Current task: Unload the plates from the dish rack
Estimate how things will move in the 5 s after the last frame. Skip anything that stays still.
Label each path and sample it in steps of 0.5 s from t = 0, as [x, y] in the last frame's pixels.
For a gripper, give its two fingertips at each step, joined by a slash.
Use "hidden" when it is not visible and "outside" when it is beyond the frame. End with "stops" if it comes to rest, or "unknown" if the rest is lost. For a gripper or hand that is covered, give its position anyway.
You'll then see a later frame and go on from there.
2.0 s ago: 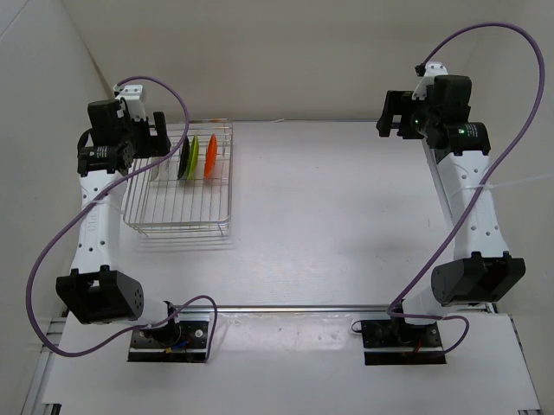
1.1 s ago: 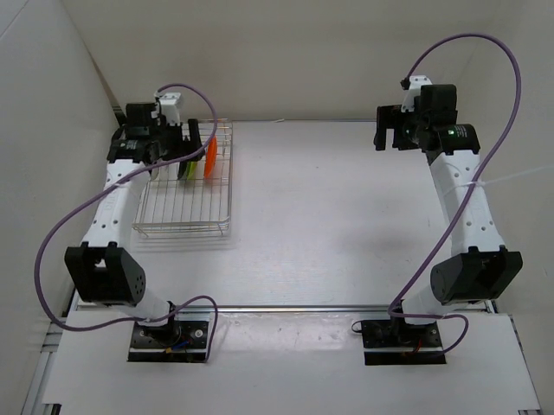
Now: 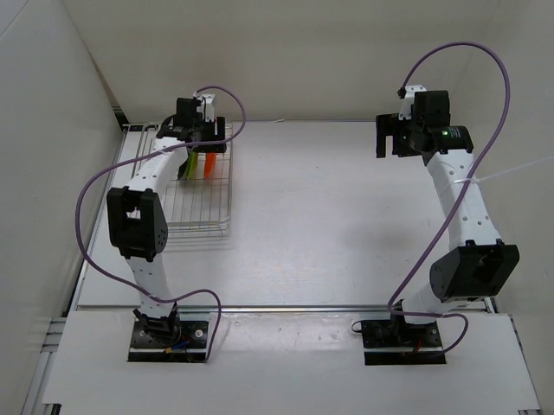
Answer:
orange plate: [210, 156] [210, 156] [211, 156] [207, 137] [239, 138] [283, 152] [309, 150] [316, 148] [317, 149] [321, 148] [349, 154]
robot's left gripper: [206, 148]/[226, 148] [216, 151]/[220, 151] [217, 150]/[218, 150] [217, 133]/[218, 133] [255, 148]/[256, 149] [291, 168]/[291, 169] [320, 175]/[320, 176] [324, 170]/[324, 172] [325, 173]/[325, 174] [323, 158]/[324, 187] [280, 150]/[292, 177]
robot's right gripper: [378, 150]/[410, 147] [379, 151]/[412, 148] [380, 154]/[412, 150] [382, 152]/[414, 149] [376, 130]/[407, 127] [341, 137]/[357, 137] [337, 140]/[348, 141] [333, 145]/[335, 145] [335, 146]/[335, 146] [341, 143]/[341, 143] [370, 151]/[370, 151]

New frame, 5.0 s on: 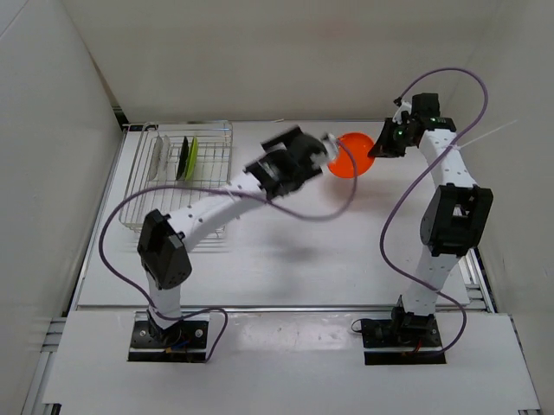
orange plate: [351, 155] [348, 171] stops
robot's left gripper: [272, 143]/[287, 169] [208, 115]/[236, 126] [196, 127]/[223, 134] [191, 133]/[218, 138] [188, 139]/[214, 142] [191, 147]/[215, 149] [194, 156]/[215, 157] [195, 155]/[210, 156] [195, 155]/[203, 156] [197, 154]/[199, 154] [199, 149]/[200, 149]
robot's right gripper: [370, 155]/[370, 155] [367, 167]/[367, 167] [366, 170]/[369, 172] [367, 165]/[389, 170] [365, 147]/[391, 144] [350, 148]/[376, 140] [352, 146]/[378, 138] [352, 149]/[378, 141] [351, 152]/[377, 144] stops

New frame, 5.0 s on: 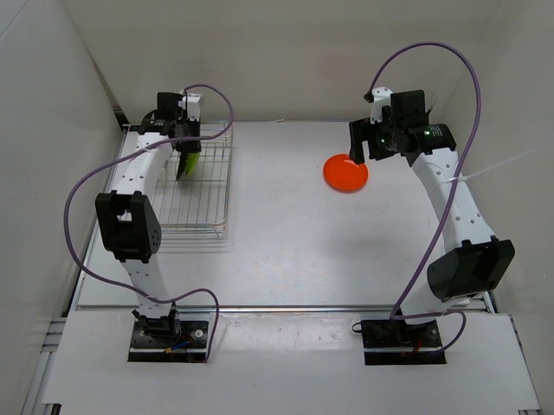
green plate: [193, 153] [192, 137] hidden [292, 169] [302, 156] [302, 167] [305, 167] [311, 159] [327, 152] [346, 158] [347, 162]
robot's left gripper: [199, 149]/[200, 149] [205, 136]/[206, 136] [256, 169]/[257, 170] [287, 194]/[287, 195] [299, 184]/[298, 185] [297, 193]/[296, 194] [302, 193]/[302, 194] [304, 191]/[304, 194] [269, 160]/[266, 189] [163, 100]/[190, 121] [159, 126]/[189, 139]
robot's right gripper: [351, 156]/[376, 148] [353, 155]/[379, 148] [354, 126]/[375, 124] [335, 139]/[346, 137] [320, 152]/[333, 149] [331, 134]/[346, 132] [322, 152]/[329, 148] [326, 153]/[326, 153] [361, 132]/[361, 132] [364, 156]/[364, 156] [365, 159]/[365, 159]

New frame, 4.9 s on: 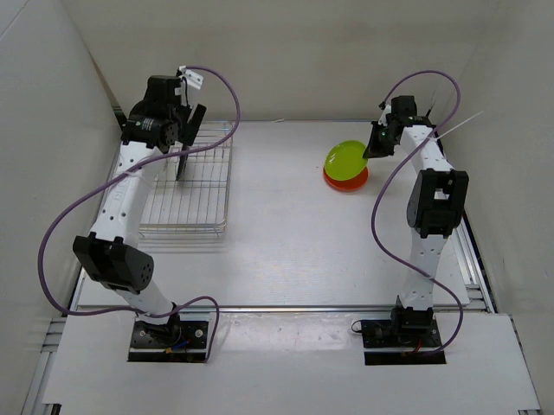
black plate: [183, 158] [183, 158] [183, 158] [183, 158] [183, 158] [183, 158] [183, 158] [183, 158] [183, 157] [205, 129] [267, 166]
robot's left gripper: [154, 118]/[185, 131] [163, 129]/[194, 140] [173, 150]/[203, 159] [174, 154]/[203, 162] [171, 149]/[197, 152] [179, 147]/[201, 148] [182, 149]/[196, 150] [187, 152]/[191, 152] [188, 152]/[189, 152] [211, 124]/[212, 125] [288, 200]/[287, 201]
robot's right gripper: [365, 156]/[365, 156] [365, 161]/[367, 161] [363, 161]/[371, 162] [357, 161]/[375, 164] [353, 148]/[378, 147] [351, 152]/[377, 149] [350, 155]/[376, 152] [350, 157]/[375, 155] [347, 158]/[372, 155] [348, 139]/[374, 136] [335, 139]/[352, 139]

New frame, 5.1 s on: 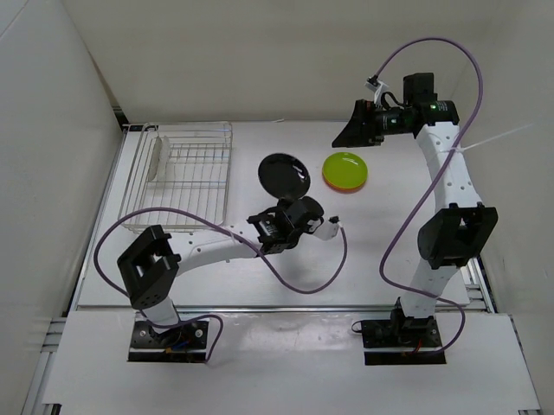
black plate: [284, 176] [310, 160] [309, 156] [313, 152] [351, 150] [352, 163] [346, 169] stops
robot's left gripper: [288, 196]/[288, 197] [313, 182]/[313, 183] [313, 179]/[313, 180] [316, 165]/[314, 191] [239, 152]/[255, 177] [186, 132]/[216, 142] [171, 136]/[202, 143] [164, 150]/[194, 154] [154, 146]/[181, 144] [161, 151]/[184, 148] [159, 145]/[183, 142]
robot's right gripper: [331, 144]/[344, 145] [326, 151]/[335, 150] [328, 154]/[331, 154] [331, 152]/[331, 152] [370, 152]/[370, 152] [371, 162]/[372, 162] [367, 167]/[371, 168] [356, 169]/[372, 171] [365, 143]/[389, 142] [358, 162]/[378, 158] [358, 163]/[379, 159]

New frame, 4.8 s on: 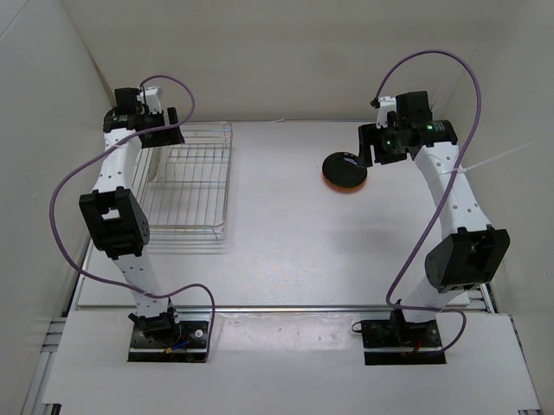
clear plate: [164, 159] [164, 159] [164, 159] [164, 158] [165, 156] [168, 151] [185, 140] [249, 164] [287, 177] [312, 174] [323, 175]
robot's left gripper: [160, 144]/[183, 141] [160, 146]/[183, 144] [165, 144]/[179, 143] [168, 143]/[171, 143] [168, 144]/[170, 143] [171, 132]/[173, 132] [189, 128]/[189, 128] [266, 171]/[266, 171] [296, 209]/[296, 209] [322, 202]/[322, 202] [331, 203]/[331, 203]
robot's right gripper: [358, 163]/[379, 159] [358, 163]/[379, 159] [358, 165]/[379, 160] [357, 166]/[378, 162] [357, 168]/[378, 163] [357, 169]/[378, 165] [357, 169]/[378, 165] [347, 154]/[364, 152] [341, 163]/[353, 161] [340, 168]/[351, 164] [344, 166]/[345, 166]

